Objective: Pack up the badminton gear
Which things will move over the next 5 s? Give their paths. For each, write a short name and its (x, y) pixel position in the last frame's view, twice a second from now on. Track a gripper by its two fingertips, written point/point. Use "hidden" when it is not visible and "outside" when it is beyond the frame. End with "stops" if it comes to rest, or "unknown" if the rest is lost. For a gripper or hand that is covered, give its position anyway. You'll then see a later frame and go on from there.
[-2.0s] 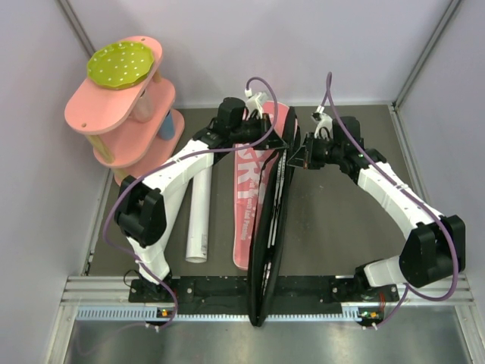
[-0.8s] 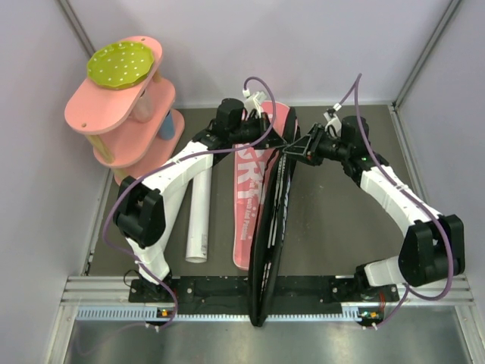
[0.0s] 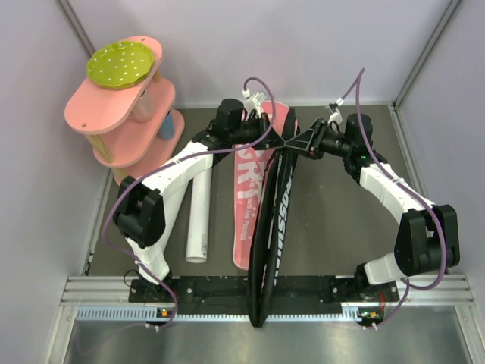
black racket bag: (274, 215) (274, 215) (274, 215) (274, 215) (274, 215) (274, 215) (274, 215) (274, 215) (275, 213) (273, 209) (269, 202)
robot's left gripper: (286, 144)/(286, 144) (286, 145)/(286, 145) (286, 145)/(286, 145) (286, 145)/(286, 145) (286, 145)/(286, 145) (284, 144)/(284, 144) (276, 127)/(289, 127) (291, 128)/(293, 128) (296, 127)/(296, 127) (302, 126)/(302, 126) (311, 125)/(311, 125)
robot's right gripper: (286, 144)/(288, 147) (291, 148)/(295, 152) (290, 148)/(292, 151) (289, 147)/(290, 149) (288, 146)/(289, 146) (286, 143)/(286, 143) (286, 144)/(286, 144) (286, 147)/(286, 147) (286, 148)/(286, 148) (281, 171)/(281, 171) (256, 262)/(256, 262)

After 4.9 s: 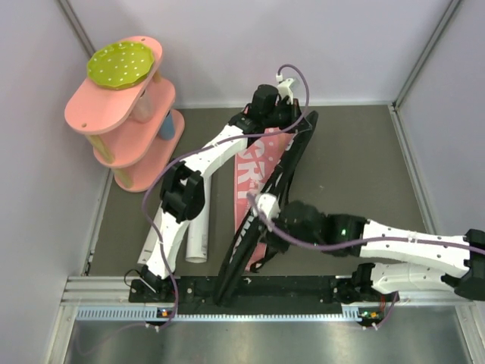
black racket bag: (268, 203) (274, 200) (257, 246) (256, 247) (256, 246) (272, 229) (299, 192) (302, 184) stops
robot's left gripper: (309, 126)/(309, 126) (308, 121)/(313, 122) (268, 167)/(280, 170) (270, 182)/(276, 184) (271, 178)/(283, 181) (271, 157)/(283, 161) (273, 219)/(279, 228) (269, 222)/(278, 230) (272, 236)/(282, 243) (271, 238)/(279, 242) (270, 241)/(277, 243)
robot's right gripper: (259, 239)/(259, 239) (250, 274)/(250, 274) (247, 269)/(247, 269) (251, 256)/(267, 242) (250, 232)/(262, 230) (281, 224)/(281, 224) (303, 179)/(303, 179) (306, 174)/(306, 174) (308, 169)/(308, 169) stops

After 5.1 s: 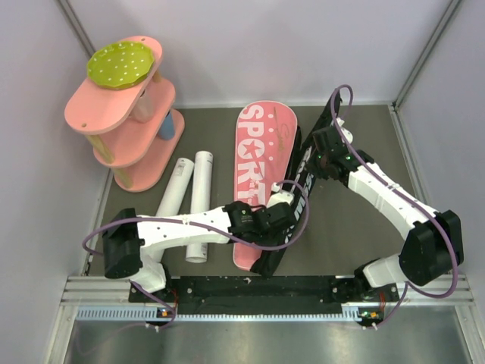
black racket bag: (303, 181) (303, 181) (302, 181) (304, 180) (310, 177) (330, 160) (328, 161) (325, 166) (319, 168) (316, 161) (314, 160)
robot's left gripper: (270, 241)/(277, 244) (272, 241)/(279, 244) (272, 241)/(276, 243) (273, 242)/(276, 243) (280, 238)/(283, 239) (270, 266)/(270, 266) (270, 217)/(278, 220) (280, 198)/(288, 202) (306, 192)/(313, 194) (306, 185)/(306, 185) (302, 178)/(302, 178)
robot's right gripper: (307, 168)/(307, 168) (307, 168)/(307, 168) (307, 169)/(307, 169) (309, 169)/(309, 169) (317, 167)/(317, 167) (336, 142)/(336, 142) (332, 147)/(332, 147) (327, 152)/(327, 152) (323, 153)/(323, 153) (317, 159)/(333, 165) (288, 213)/(295, 211)

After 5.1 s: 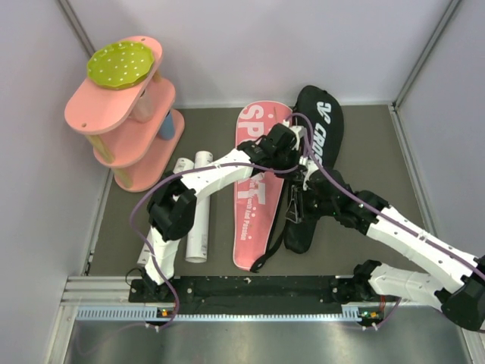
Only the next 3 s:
robot's right gripper: (287, 215)/(293, 213) (290, 218)/(295, 218) (286, 213)/(291, 213) (289, 213)/(289, 213) (281, 217)/(281, 217) (264, 254)/(264, 254) (297, 208)/(307, 206)

